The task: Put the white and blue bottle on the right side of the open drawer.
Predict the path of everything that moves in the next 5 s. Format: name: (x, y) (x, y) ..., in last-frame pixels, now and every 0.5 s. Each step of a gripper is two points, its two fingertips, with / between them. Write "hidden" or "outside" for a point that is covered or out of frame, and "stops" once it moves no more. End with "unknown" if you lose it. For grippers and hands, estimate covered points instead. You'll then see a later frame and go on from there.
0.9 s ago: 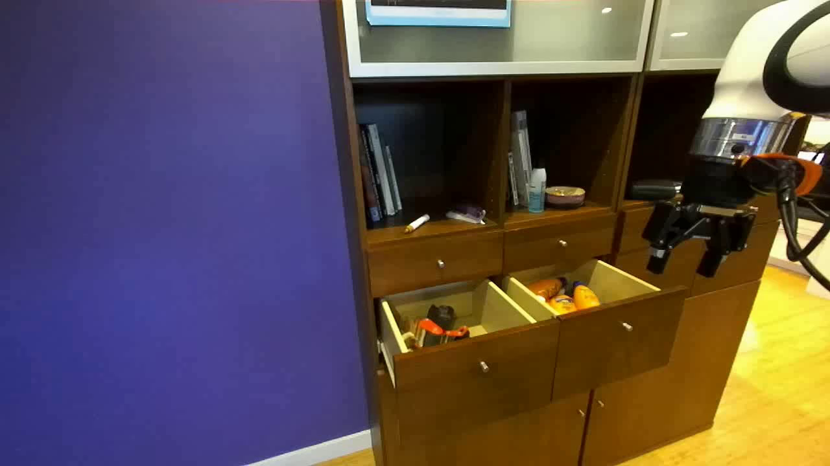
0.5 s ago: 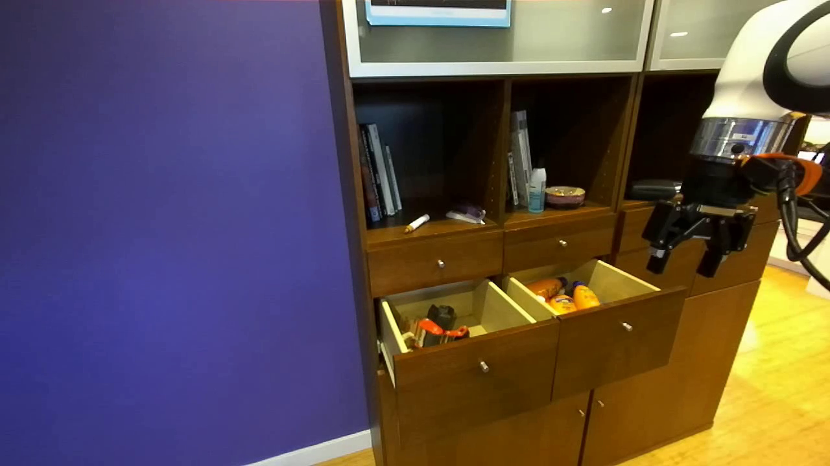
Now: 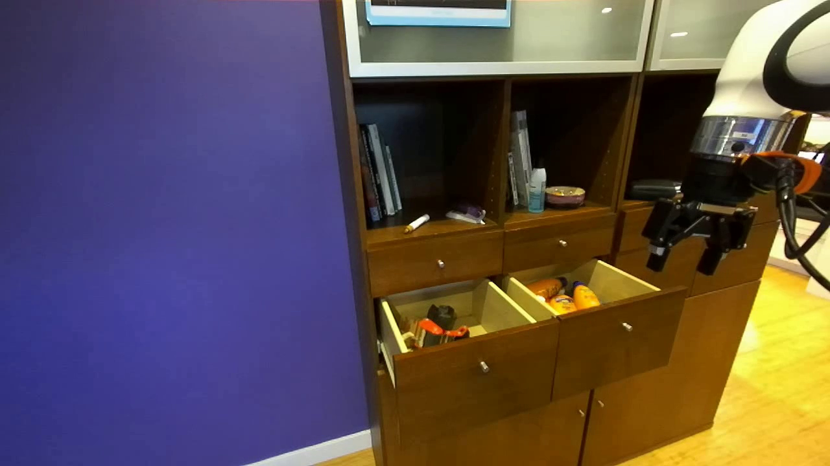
white and blue bottle: (537, 190) (537, 190) (537, 190) (537, 190) (537, 190) (537, 190) (537, 190) (537, 190) (540, 189) (547, 189) (558, 188)
gripper: (703, 271)/(655, 268) (690, 199)/(647, 195) (633, 158)/(596, 159) (589, 160)/(557, 164) (581, 160)/(550, 164) (568, 178)/(539, 182) (552, 179)/(525, 182) (544, 179)/(525, 181) (541, 183)/(531, 184) (542, 177)/(532, 177) (554, 176)/(544, 176)

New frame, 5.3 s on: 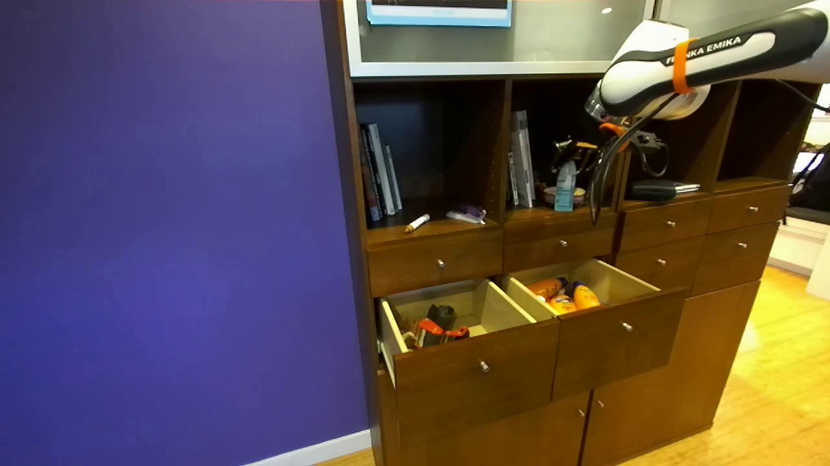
white and blue bottle: (565, 188) (584, 210) (591, 230) (579, 256) (579, 289) (582, 308) (577, 313) (569, 316) stops
gripper: (564, 180)/(554, 180) (585, 207)/(574, 207) (589, 220)/(578, 220) (577, 244)/(566, 245) (576, 280)/(566, 281) (579, 304)/(569, 305) (578, 302)/(562, 304) (582, 284)/(554, 286) (590, 272)/(561, 274) (624, 272)/(596, 274) (683, 270)/(659, 273)

